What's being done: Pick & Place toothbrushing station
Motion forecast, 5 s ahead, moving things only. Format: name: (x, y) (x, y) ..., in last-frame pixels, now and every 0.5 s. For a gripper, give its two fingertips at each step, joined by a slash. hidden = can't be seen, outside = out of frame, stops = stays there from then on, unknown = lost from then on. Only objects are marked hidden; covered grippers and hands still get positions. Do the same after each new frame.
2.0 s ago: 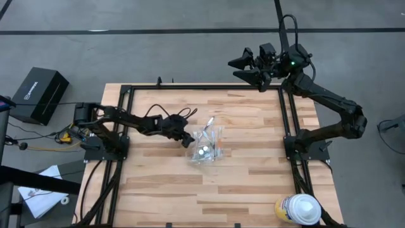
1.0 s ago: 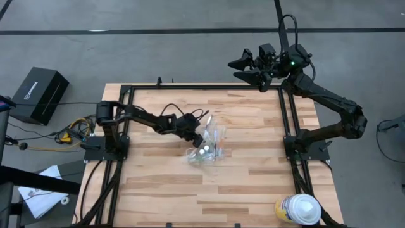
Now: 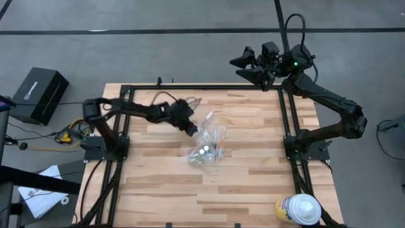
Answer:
wrapped white toothbrush: (202, 125) (190, 108) (173, 133) (176, 145) (178, 157) (182, 157) (184, 157) (186, 156) (188, 154) (190, 153) (191, 152)
robot's left gripper: (197, 131)/(197, 131) (182, 115)/(182, 115) (163, 135)/(163, 135) (156, 157)/(156, 157) (165, 160)/(165, 160) (171, 154)/(171, 154) (171, 155)/(171, 155) (176, 153)/(176, 153) (178, 146)/(178, 146) (183, 147)/(183, 147) (185, 144)/(187, 142)
robot's right gripper: (236, 71)/(230, 62) (241, 67)/(234, 56) (241, 70)/(234, 60) (242, 74)/(234, 63) (242, 78)/(234, 67) (243, 81)/(234, 70) stops

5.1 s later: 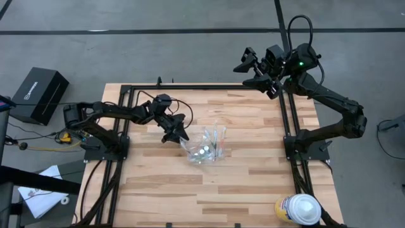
robot's left gripper: (185, 144)/(188, 140) (183, 142)/(188, 136) (181, 146)/(186, 139) (179, 148)/(184, 143) (179, 141)/(184, 138) (175, 78)/(176, 80) (137, 75)/(135, 79) (115, 110)/(112, 116) (114, 119)/(112, 124) (132, 117)/(130, 121) (154, 121)/(153, 124)
robot's right gripper: (243, 82)/(234, 70) (243, 82)/(234, 70) (243, 82)/(234, 70) (242, 80)/(234, 69) (243, 77)/(235, 65) (240, 62)/(236, 52) (238, 70)/(234, 66) (277, 86)/(273, 76) (306, 108)/(303, 98) (285, 112)/(284, 104) (261, 121)/(261, 115)

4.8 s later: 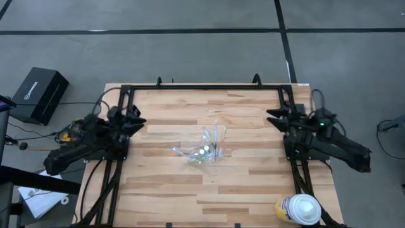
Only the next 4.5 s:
robot's left gripper: (146, 120)/(144, 124) (157, 115)/(158, 118) (158, 115)/(158, 117) (156, 113)/(156, 116) (155, 121)/(154, 124) (155, 123)/(154, 126) (155, 122)/(154, 125) (156, 122)/(155, 125) (160, 124)/(159, 127) (162, 126)/(162, 128)
robot's right gripper: (267, 118)/(267, 111) (256, 123)/(257, 118) (256, 121)/(257, 117) (256, 121)/(258, 116) (254, 129)/(254, 124) stops

